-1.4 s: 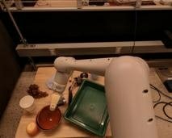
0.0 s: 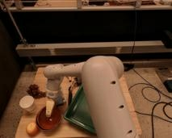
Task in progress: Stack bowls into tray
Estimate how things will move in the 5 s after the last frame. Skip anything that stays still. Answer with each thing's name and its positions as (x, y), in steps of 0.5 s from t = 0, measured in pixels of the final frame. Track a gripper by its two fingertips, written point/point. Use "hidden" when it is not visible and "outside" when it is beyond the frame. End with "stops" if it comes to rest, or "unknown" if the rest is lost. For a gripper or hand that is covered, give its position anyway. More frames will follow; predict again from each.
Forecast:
robot's right gripper: (48, 115)/(53, 102) (48, 116)/(53, 103) (49, 116)/(53, 103) (49, 116)/(53, 103) (48, 113)/(53, 100) (46, 115)/(53, 101) (48, 116)/(58, 102) (52, 115)/(60, 103) (51, 116)/(59, 104) (53, 113)/(56, 109) (54, 110)/(54, 109)

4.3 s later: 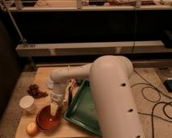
red-brown bowl: (49, 118) (48, 117) (46, 114) (50, 106) (59, 99) (73, 98) (77, 97) (85, 94) (92, 95) (92, 98) (93, 100)
robot's right gripper: (52, 115)/(58, 107) (54, 111)/(55, 110) (51, 106)/(52, 105) (48, 94)/(49, 94) (65, 90)/(65, 90) (81, 89)/(82, 88) (81, 89)/(82, 88) (95, 88)/(96, 88) (101, 90)/(102, 90) (99, 93)/(102, 93) (96, 97)/(105, 94)

